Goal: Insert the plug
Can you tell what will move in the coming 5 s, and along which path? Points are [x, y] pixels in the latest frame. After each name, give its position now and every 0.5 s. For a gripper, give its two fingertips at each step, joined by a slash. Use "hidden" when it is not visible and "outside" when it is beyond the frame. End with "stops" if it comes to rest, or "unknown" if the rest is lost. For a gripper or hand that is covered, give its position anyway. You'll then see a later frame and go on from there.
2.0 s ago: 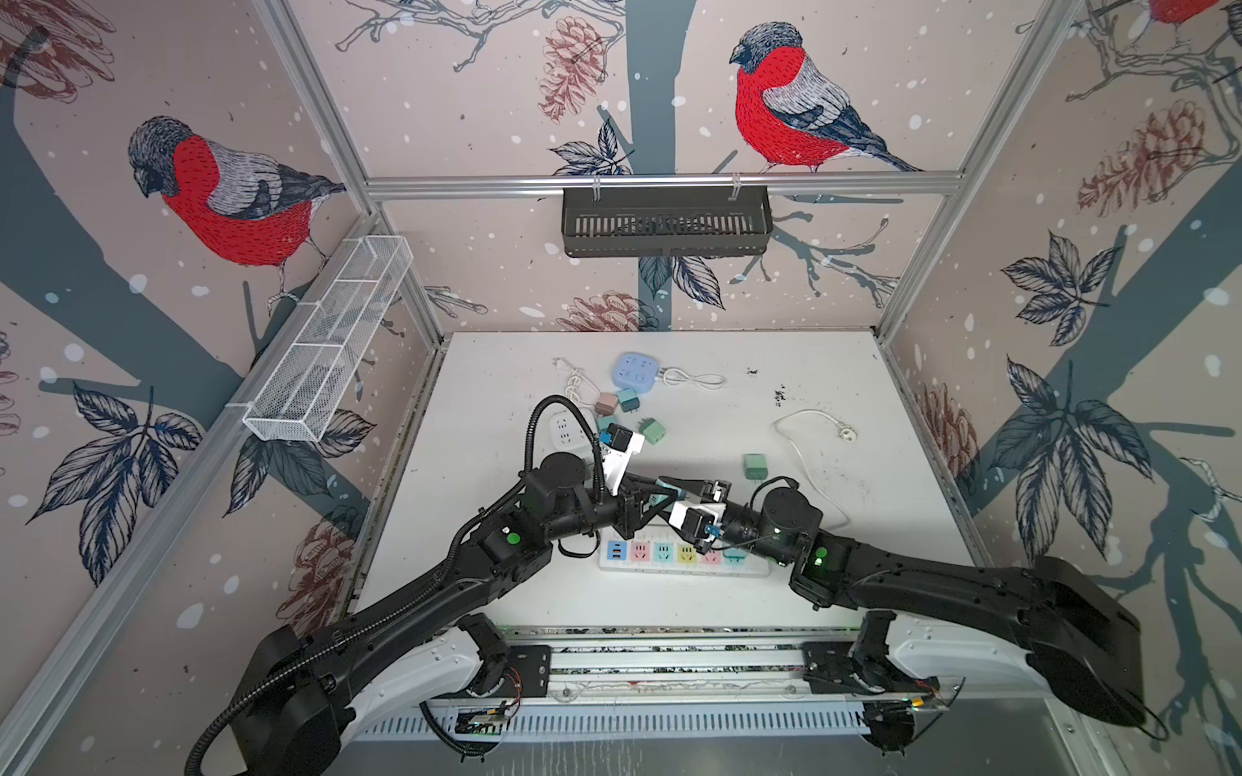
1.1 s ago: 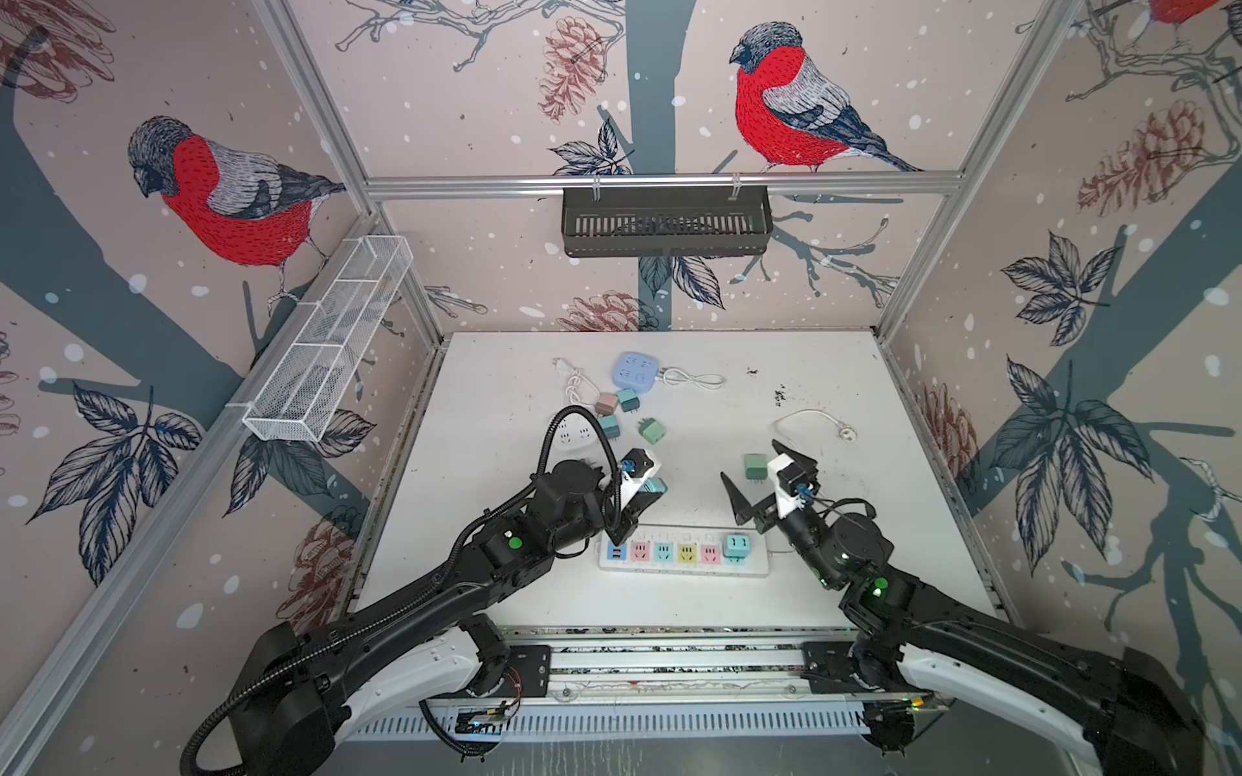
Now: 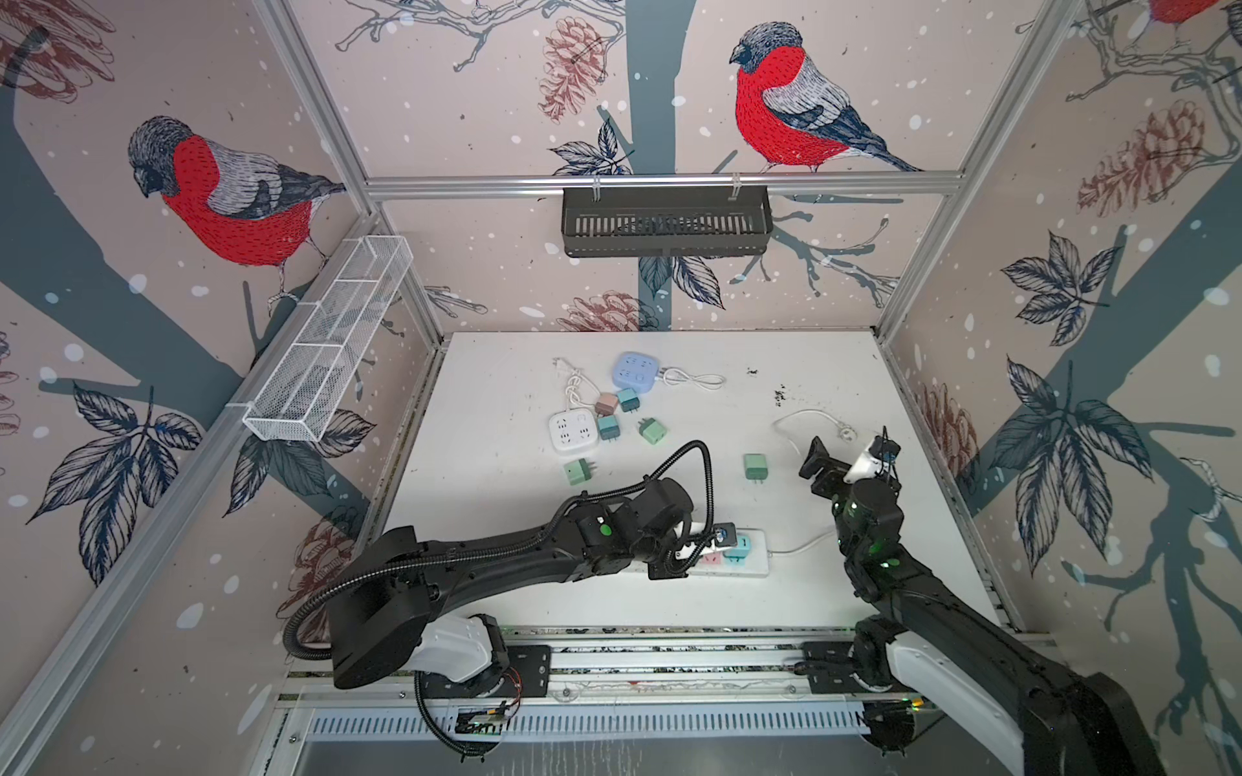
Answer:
robot's left gripper: [699, 539]/[700, 556] [717, 542]/[719, 558] [719, 540]/[721, 556] [719, 537]/[721, 553] [716, 542]/[717, 557] [715, 540]/[716, 554] [708, 498]/[718, 553] [597, 459]/[642, 495] [544, 479]/[595, 490] [535, 480]/[586, 481] [535, 480]/[587, 480]
robot's right gripper: [816, 439]/[864, 457] [817, 446]/[862, 467] [816, 445]/[860, 465] [815, 446]/[859, 465] [815, 445]/[859, 465] [815, 446]/[859, 465] [815, 444]/[860, 464] [748, 431]/[796, 436] [736, 449]/[776, 452] [742, 461]/[775, 464] [740, 468]/[767, 469]

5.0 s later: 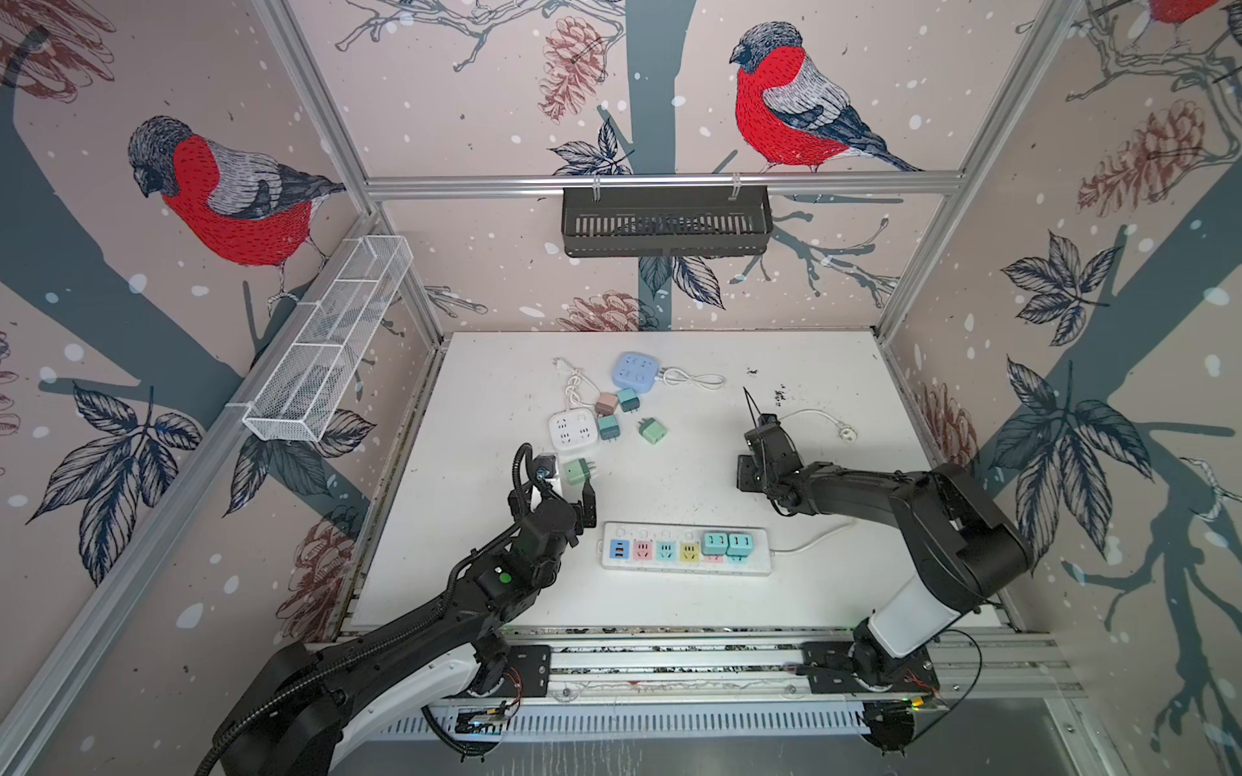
green plug: hidden hidden [743, 450] [722, 452] [708, 469] [693, 486] [679, 502] [681, 501] [673, 493] [665, 511] [678, 545]
robot's left gripper: [535, 480]/[587, 480] [534, 479]/[586, 478] [537, 475]/[588, 474] [569, 449]/[614, 462] [624, 462]/[654, 489] [659, 481]/[683, 514] [671, 483]/[688, 507] [680, 491]/[688, 504] [675, 487]/[684, 500] [660, 502]/[666, 519] [687, 532]/[689, 548]
robot's right gripper: [740, 468]/[767, 469] [743, 464]/[762, 465] [732, 445]/[753, 443] [709, 453]/[730, 443] [690, 493]/[709, 473] [684, 502]/[700, 480] [668, 512]/[683, 489] [669, 509]/[683, 487] [670, 523]/[707, 474] [740, 471]/[791, 447] [797, 441]/[844, 451]

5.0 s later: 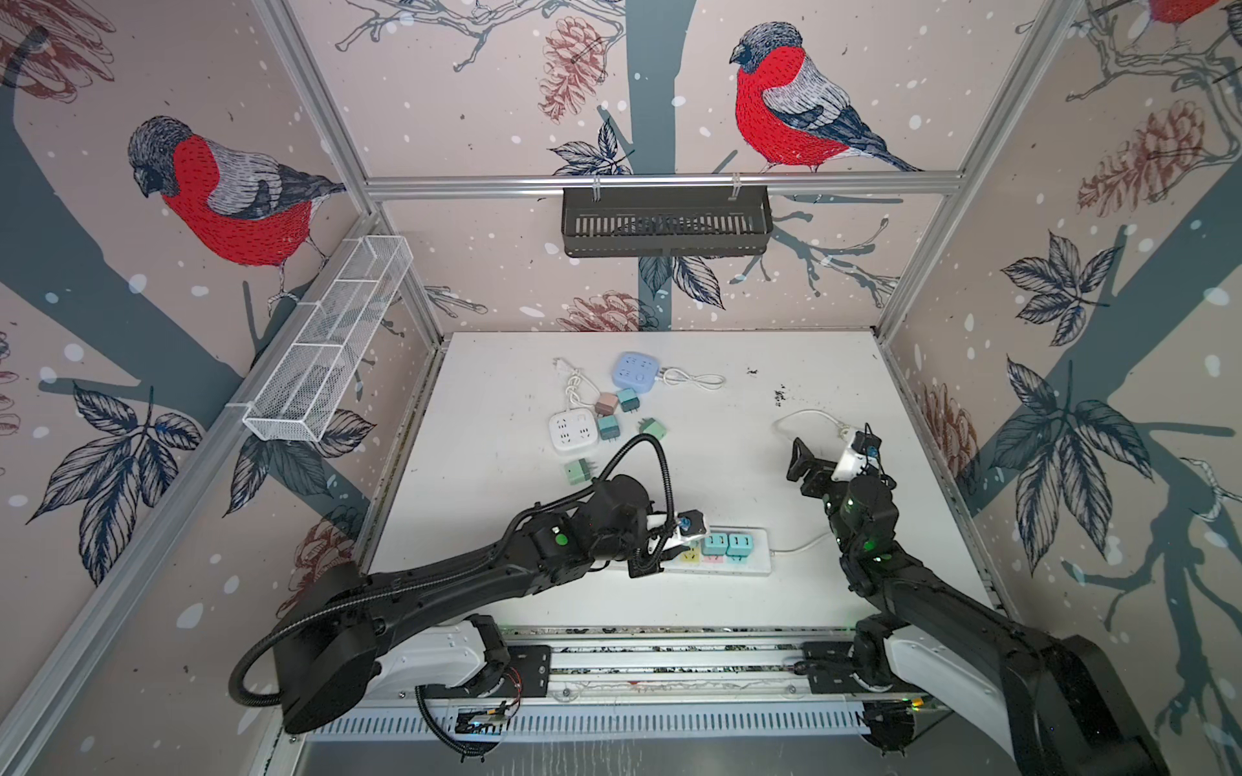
green plug: [677, 545] [687, 545] [689, 545] [696, 542] [704, 538] stops
robot's left gripper: [684, 530]/[687, 547] [687, 535]/[689, 551] [694, 537]/[695, 553] [701, 536]/[703, 551] [708, 533]/[710, 548] [698, 507]/[709, 559] [613, 462]/[651, 501] [522, 467]/[573, 459] [497, 483]/[546, 464] stops
robot's right gripper: [798, 440]/[845, 450] [789, 439]/[834, 449] [782, 440]/[828, 448] [780, 440]/[826, 448] [778, 440]/[825, 448] [778, 440]/[825, 447] [773, 442]/[821, 447] [786, 433]/[835, 446] [799, 417]/[844, 438] [684, 401]/[718, 401] [636, 403]/[666, 400]

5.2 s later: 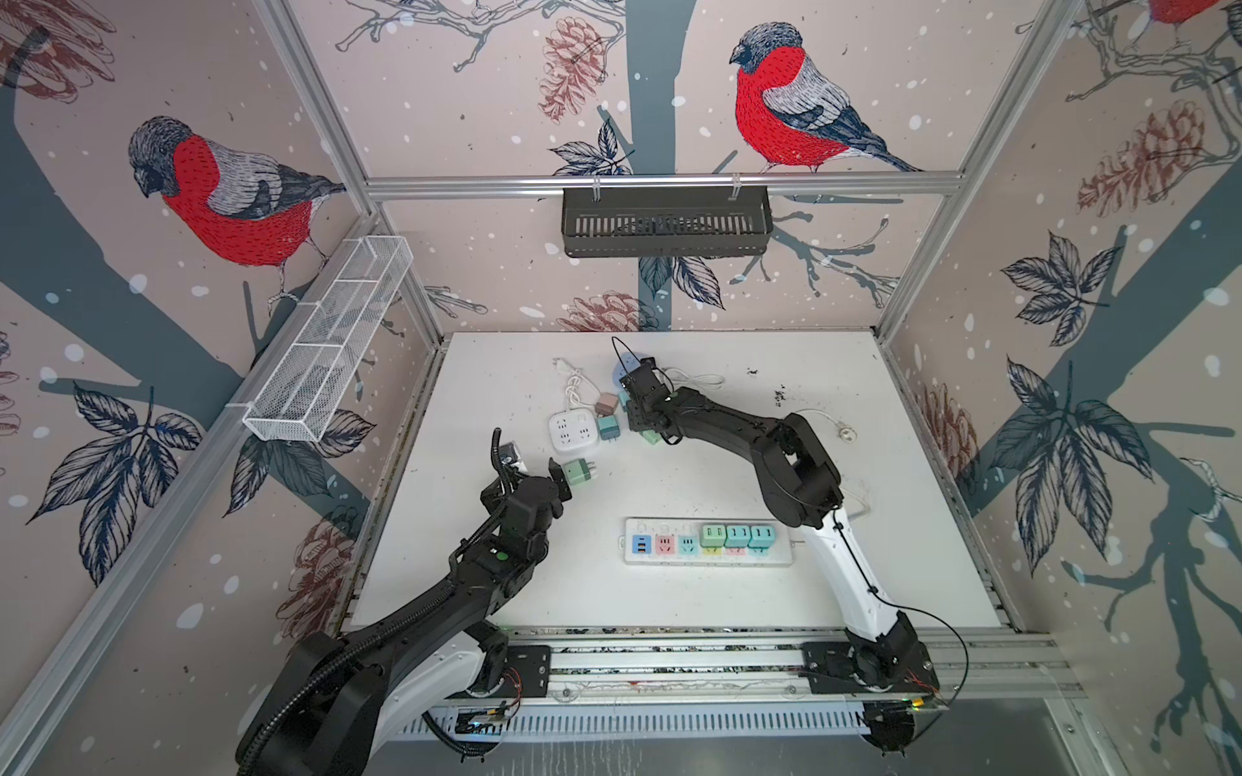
green plug: [652, 431] hidden hidden hidden hidden hidden hidden [699, 433] [741, 448] [709, 472] [693, 493]
robot's left gripper: [502, 477]/[551, 461] [502, 477]/[550, 461] [502, 478]/[550, 462] [502, 478]/[551, 462] [503, 477]/[551, 461] [505, 476]/[553, 460] [507, 476]/[555, 460] [524, 462]/[573, 453] [565, 443]/[604, 458] [608, 464]/[637, 491] [642, 469]/[667, 498]
robot's right gripper: [635, 412]/[666, 407] [650, 434]/[685, 427] [670, 440]/[709, 434] [664, 432]/[699, 426] [664, 435]/[689, 429] [658, 443]/[681, 435] [664, 447]/[682, 441] [683, 438]/[703, 431] [728, 453]/[749, 444] [692, 485]/[709, 466] [681, 501]/[694, 479]

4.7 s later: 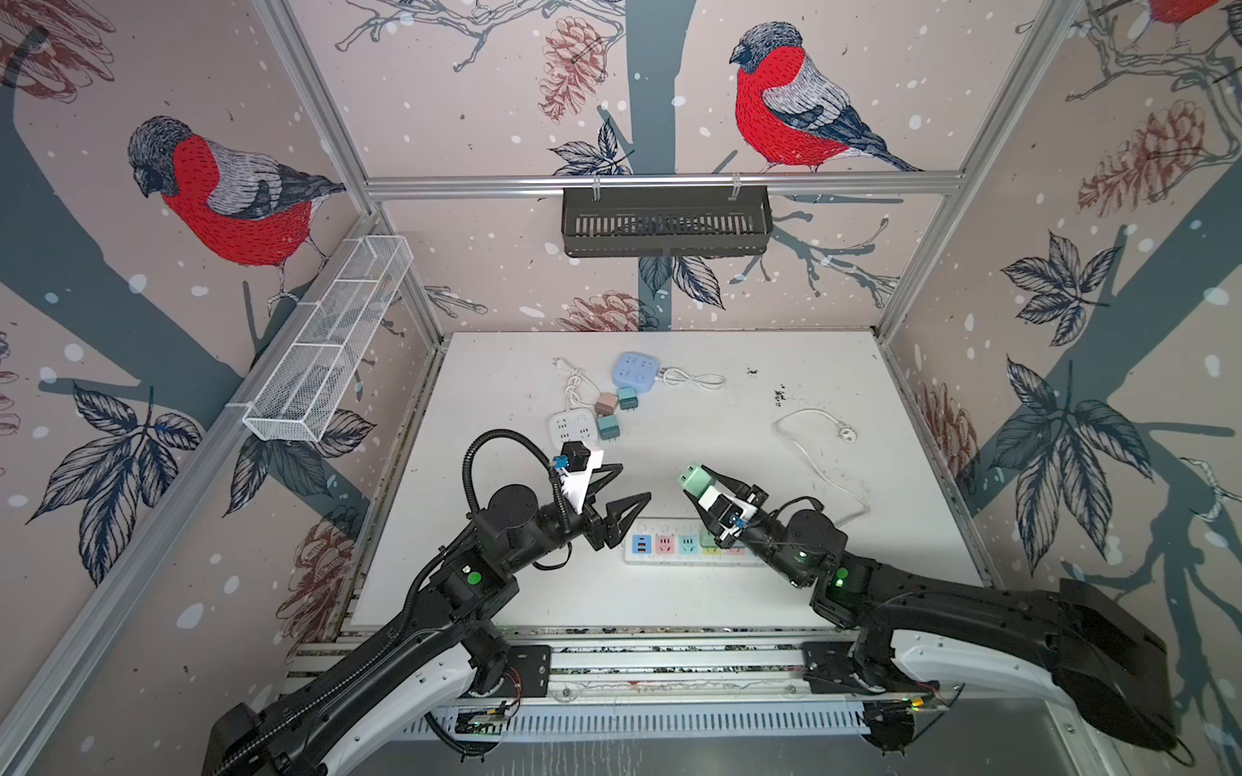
green plug: [697, 481] [691, 501] [687, 502] [685, 499] [684, 497] [665, 486] [653, 501] [669, 523] [685, 535] [697, 533] [697, 533]
robot's left gripper: [623, 467]/[649, 495] [654, 474]/[678, 503] [671, 481]/[689, 505] [679, 488]/[690, 501] [681, 489]/[690, 501] [669, 479]/[679, 490] [651, 493]/[660, 506] [672, 510]/[678, 524] [685, 526]/[690, 541] [700, 521]/[704, 536] [701, 525]/[704, 540]
robot's right gripper: [686, 490]/[702, 469] [681, 510]/[693, 487] [676, 514]/[688, 490] [674, 511]/[685, 488] [673, 509]/[685, 486] [674, 524]/[704, 472] [730, 476]/[777, 442] [779, 443]/[827, 441] [788, 446]/[834, 449] [777, 440]/[823, 442] [775, 439]/[820, 440]

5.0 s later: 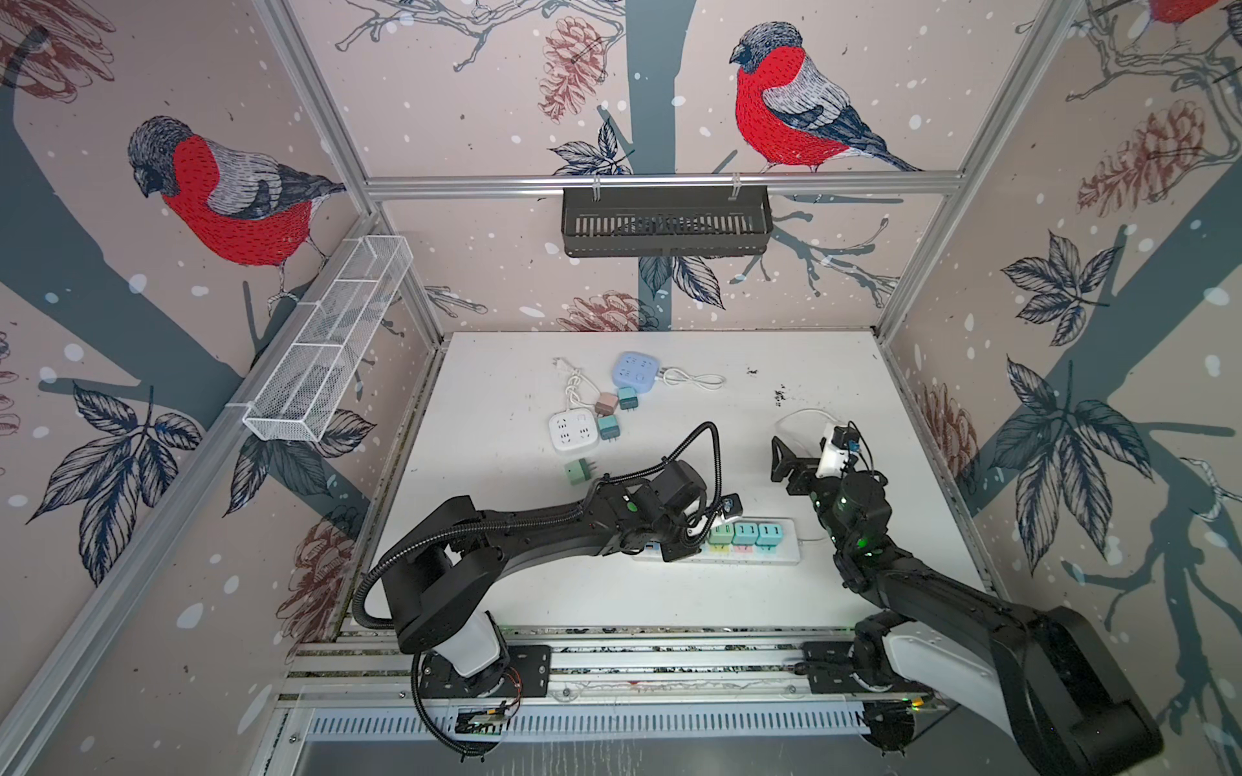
robot's left gripper: [701, 525]/[704, 540] [701, 525]/[705, 540] [701, 528]/[705, 543] [707, 532]/[710, 547] [692, 516]/[702, 562] [619, 482]/[655, 525] [518, 478]/[570, 479] [492, 490]/[543, 474] stops
robot's right gripper: [775, 439]/[820, 440] [771, 439]/[817, 439] [767, 441]/[813, 440] [765, 440]/[811, 439] [773, 437]/[820, 440] [784, 434]/[830, 443] [778, 437]/[824, 444] [761, 438]/[807, 440] [714, 397]/[752, 397] [625, 407]/[657, 401] [596, 419]/[624, 413]

